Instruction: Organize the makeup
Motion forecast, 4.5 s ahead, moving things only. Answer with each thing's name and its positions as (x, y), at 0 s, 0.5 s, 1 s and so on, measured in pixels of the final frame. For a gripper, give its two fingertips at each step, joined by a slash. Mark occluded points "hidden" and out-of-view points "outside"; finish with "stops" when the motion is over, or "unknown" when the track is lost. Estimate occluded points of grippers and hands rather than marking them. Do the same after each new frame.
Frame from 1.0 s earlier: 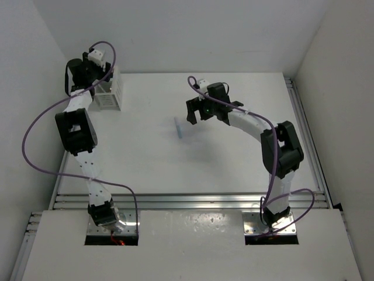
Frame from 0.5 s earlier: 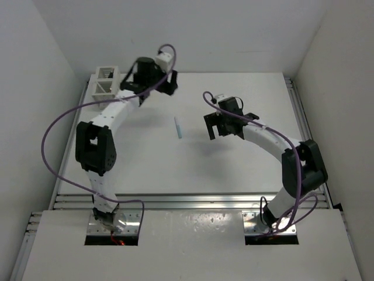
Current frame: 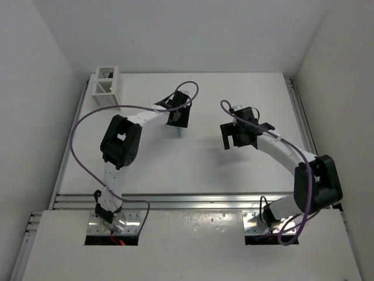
light blue makeup tube: (178, 128) (177, 125) (151, 83) hidden hidden hidden (108, 74) stops
robot's left gripper: (172, 123)/(184, 125) (177, 124)/(177, 124) (139, 67)/(140, 67) (94, 40)/(96, 40) (105, 59)/(106, 60) (100, 65)/(109, 66) (78, 53)/(91, 52) (70, 115)/(82, 110) (84, 136)/(95, 130) (88, 138)/(98, 132)
robot's right gripper: (227, 145)/(246, 141) (233, 147)/(252, 143) (224, 136)/(242, 133) (208, 120)/(225, 115) (208, 120)/(225, 116) (209, 122)/(226, 116) (223, 124)/(242, 120) (257, 152)/(279, 155) (253, 152)/(274, 156) (253, 157)/(273, 160)

